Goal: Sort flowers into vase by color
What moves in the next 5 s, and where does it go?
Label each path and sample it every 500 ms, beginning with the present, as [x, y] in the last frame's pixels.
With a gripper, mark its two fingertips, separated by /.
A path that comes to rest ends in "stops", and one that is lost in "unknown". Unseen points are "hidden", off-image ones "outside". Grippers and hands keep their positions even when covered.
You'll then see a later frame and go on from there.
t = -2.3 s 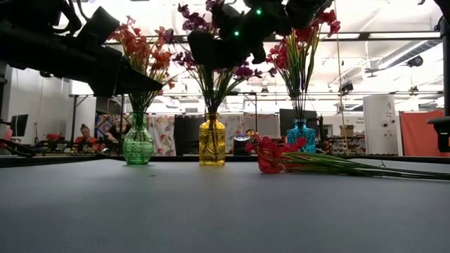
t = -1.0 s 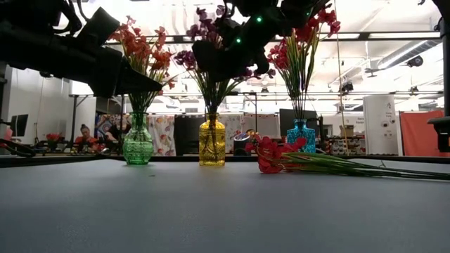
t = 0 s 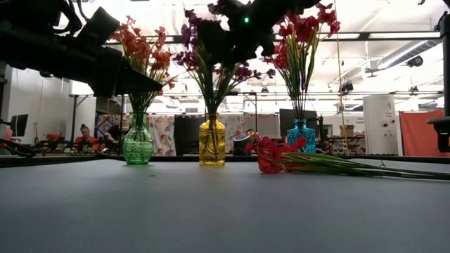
red flower bunch: [320, 160] [320, 160] [320, 160] [320, 160] [320, 160] [320, 160] [319, 160] [317, 161] [310, 141] [288, 53] [313, 8]
robot's left gripper: [159, 86]/[161, 87] [161, 80]/[164, 81] [167, 66]/[170, 66] [169, 48]/[172, 48] [160, 44]/[159, 44] [148, 56]/[146, 57] [146, 62]/[145, 62] [146, 63]/[144, 64] [146, 63]/[144, 64] [150, 65]/[149, 65] outside
robot's right gripper: [212, 64]/[224, 64] [212, 45]/[225, 46] [223, 35]/[231, 40] [290, 71]/[294, 75] [347, 105]/[342, 101] [332, 159]/[338, 151] [323, 162]/[331, 157] [327, 176]/[332, 172] [319, 157]/[319, 157] [280, 64]/[280, 64] outside

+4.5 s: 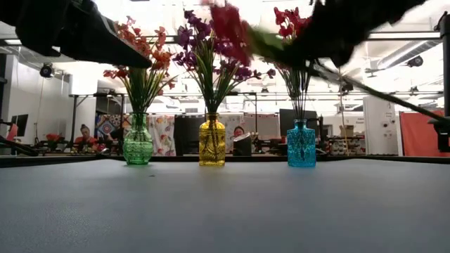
red flower bunch: [288, 53] [313, 8] [297, 7] [281, 5] [268, 4] [264, 4] [247, 4] [225, 4] [225, 3] [228, 2] [250, 3]
robot's left gripper: [150, 65]/[149, 65] outside outside outside outside outside outside [230, 12]/[230, 12] [231, 12]/[231, 12] [225, 17]/[229, 13] [220, 47]/[228, 44]
robot's right gripper: [280, 64]/[280, 64] outside outside outside outside outside outside outside outside outside outside

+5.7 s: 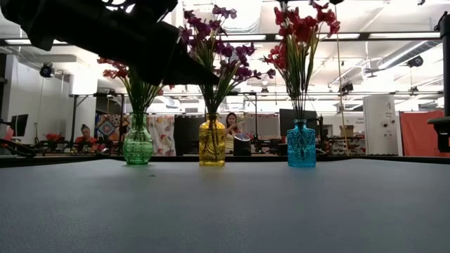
red flower bunch: [282, 4] [276, 7] [274, 14] [276, 21] [276, 26] [277, 31] [278, 35] [278, 40] stops
red flower bunch: [300, 62] [300, 62] [300, 62] [302, 62] [304, 62] [306, 62] [308, 62] stops
robot's left gripper: [212, 77]/[217, 79] [211, 78]/[217, 80] [211, 79]/[216, 82] [210, 80]/[216, 83] [210, 81]/[215, 84] [210, 82]/[215, 85] [209, 83]/[215, 86] [209, 84]/[214, 87] [209, 84]/[214, 87] [208, 85]/[213, 89] [208, 91]/[211, 96]
robot's right gripper: outside [269, 7]/[269, 7] [266, 18]/[267, 18] [270, 32]/[270, 32] [271, 34]/[271, 34] [271, 40]/[272, 40] [272, 42]/[272, 42] [273, 46]/[274, 46] stops

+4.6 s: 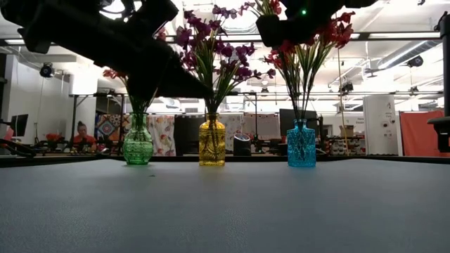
red flower bunch: [278, 43] [278, 44] [279, 44] [279, 44] [279, 44] [279, 45] [281, 47] [283, 51] [282, 45] [283, 48] [284, 52]
robot's left gripper: [207, 88]/[212, 92] [212, 90]/[215, 94] [218, 98]/[219, 104] stops
robot's right gripper: [274, 48]/[275, 48] [274, 48]/[275, 48] [274, 48]/[275, 48] [274, 48]/[275, 48] [274, 48]/[275, 48] [274, 48]/[276, 48] [275, 52]/[281, 51] [278, 51]/[287, 49] [280, 42]/[281, 42] [281, 46]/[281, 46] [283, 53]/[283, 53]

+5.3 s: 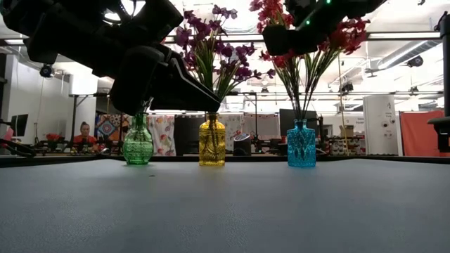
red flower bunch: [284, 54] [284, 58] [284, 59] [284, 57] [285, 59] [285, 63] [285, 64] [286, 67] [286, 69] [284, 66] [282, 55]
robot's left gripper: [217, 100]/[218, 105] [217, 100]/[218, 105] [217, 100]/[218, 105] [217, 100]/[218, 105] [217, 100]/[218, 105] [217, 100]/[218, 105] [217, 100]/[218, 105] [217, 100]/[218, 105] [216, 96]/[218, 102] [205, 53]/[209, 57] [174, 25]/[173, 22]
robot's right gripper: [285, 56]/[286, 56] [287, 61]/[288, 60] [287, 61]/[288, 60] [286, 58]/[287, 58] [287, 61]/[288, 61] [288, 64]/[289, 64] [288, 64]/[289, 64] [283, 62]/[294, 60] [272, 31]/[287, 30] [277, 15]/[293, 9] outside

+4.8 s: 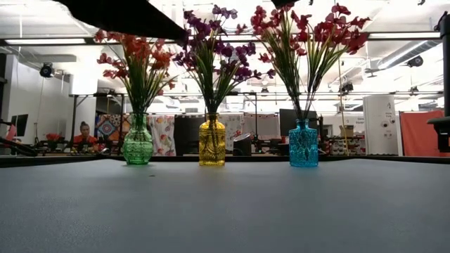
red flower bunch: [283, 62] [281, 44] [281, 56] [284, 67] stops
robot's left gripper: [186, 37]/[187, 36] outside [158, 8]/[153, 1] [158, 8]/[153, 1] [156, 14]/[151, 8] [155, 17]/[150, 12] [155, 18]/[149, 13] [145, 1]/outside outside outside outside
robot's right gripper: [277, 7]/[293, 1] outside [282, 6]/outside [292, 23]/[306, 13] [291, 20]/[307, 7] [296, 27]/[308, 11] [300, 32]/[309, 15] [307, 24]/[316, 14] outside/[317, 5] outside outside

